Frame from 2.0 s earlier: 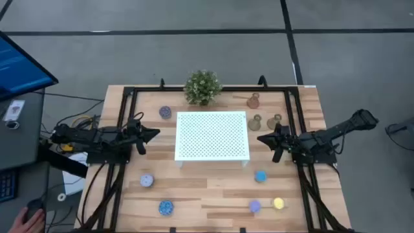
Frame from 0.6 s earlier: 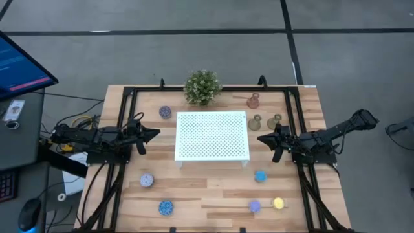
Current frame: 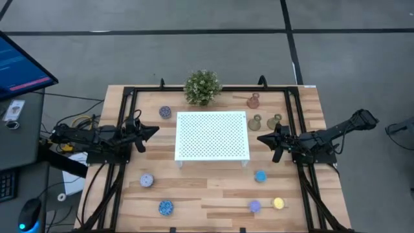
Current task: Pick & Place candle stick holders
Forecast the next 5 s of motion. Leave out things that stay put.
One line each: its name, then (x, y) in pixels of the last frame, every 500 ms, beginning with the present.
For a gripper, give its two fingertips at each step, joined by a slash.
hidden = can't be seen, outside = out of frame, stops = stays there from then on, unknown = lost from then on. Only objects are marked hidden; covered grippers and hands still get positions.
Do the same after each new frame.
green glass candlestick holder: (274, 122) (274, 122) (274, 122) (274, 122) (274, 122) (274, 122) (274, 122) (274, 122) (273, 117) (272, 104) (271, 92)
robot's left gripper: (160, 126)/(160, 126) (158, 123)/(158, 123) (151, 116)/(151, 116) (139, 106)/(139, 106) (147, 90)/(146, 94) (151, 89)/(150, 92) stops
robot's right gripper: (257, 138)/(257, 138) (257, 137)/(257, 137) (257, 136)/(257, 136) (267, 111)/(268, 107) (281, 87)/(289, 85) (281, 107)/(290, 104) (278, 114)/(288, 111) (277, 117)/(286, 115) (275, 117)/(281, 116) (279, 116)/(281, 116) (279, 91)/(279, 90)

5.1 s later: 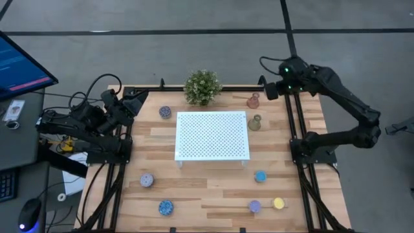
green glass candlestick holder: (271, 89) (257, 100) (243, 111) (235, 118) stops
robot's right gripper: (275, 88)/(275, 88) (242, 103)/(242, 103) (236, 111)/(236, 110) (237, 113)/(238, 112) (238, 113)/(238, 113) (237, 113)/(238, 112) (236, 115)/(239, 110) (239, 102)/(244, 97) (261, 82)/(267, 78) (256, 91)/(262, 89) (256, 95)/(262, 93)

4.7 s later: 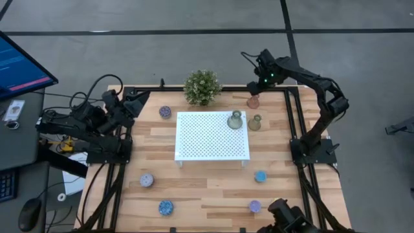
pink glass candlestick holder: (254, 101) (254, 101) (254, 101) (249, 85) (238, 76) (213, 105) (210, 115) (210, 116) (211, 117) stops
robot's right gripper: (255, 92)/(261, 90) (256, 97)/(261, 95) (257, 98)/(258, 98) (259, 83)/(259, 83) (238, 72)/(239, 71) (214, 105)/(214, 104) (213, 111)/(213, 110) (215, 109)/(215, 109) (215, 111)/(215, 110) stops

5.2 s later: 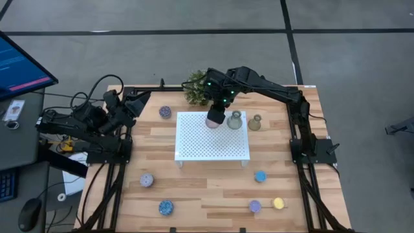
green glass candlestick holder: (255, 123) (255, 123) (255, 123) (255, 123) (255, 123) (255, 123) (254, 123) (254, 117) (253, 91) (220, 78) (190, 101)
robot's right gripper: (213, 113)/(214, 109) (211, 110)/(213, 106) (211, 110)/(214, 102) (235, 88)/(240, 81) (259, 101)/(265, 97) (258, 114)/(264, 111) (258, 118)/(263, 114) (257, 116)/(258, 116) (258, 85)/(259, 85) (218, 68)/(218, 68) (193, 101)/(193, 101)

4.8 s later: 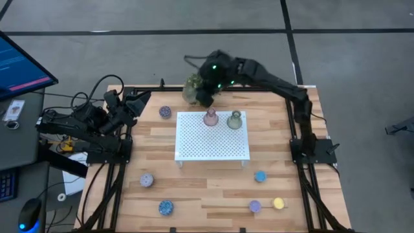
green glass candlestick holder: (192, 94) (188, 113) (188, 115) (189, 117) (189, 117) (189, 118) (189, 118) (190, 118) (193, 120) stops
robot's right gripper: (197, 90)/(198, 89) (193, 109)/(193, 108) (193, 112)/(193, 112) (193, 113)/(194, 111) (193, 114)/(194, 111) (192, 115)/(193, 112) (192, 114)/(193, 112) (192, 116)/(194, 109) (193, 113)/(195, 104) (188, 107)/(190, 97) (220, 94)/(221, 92)

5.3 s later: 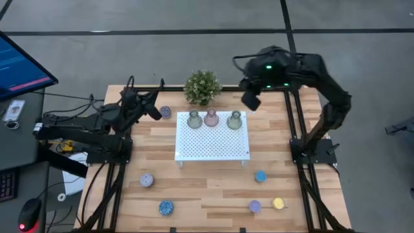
dark purple patterned candle tin: (165, 112) (165, 112) (165, 112) (165, 112) (165, 112) (165, 112) (165, 112) (165, 112) (165, 111) (165, 104) (160, 94)
robot's left gripper: (157, 87)/(157, 87) (155, 83)/(156, 84) (151, 87)/(161, 92) (157, 100)/(168, 104) (160, 103)/(171, 107) (160, 100)/(171, 105) (162, 105)/(173, 109) (163, 107)/(174, 112) (164, 108)/(173, 112) (163, 100)/(172, 103) (158, 90)/(164, 92)
robot's right gripper: (240, 85)/(241, 83) (266, 81)/(270, 75) (268, 92)/(275, 83) (270, 91)/(277, 83) (269, 91)/(276, 82) (266, 92)/(273, 84) stops

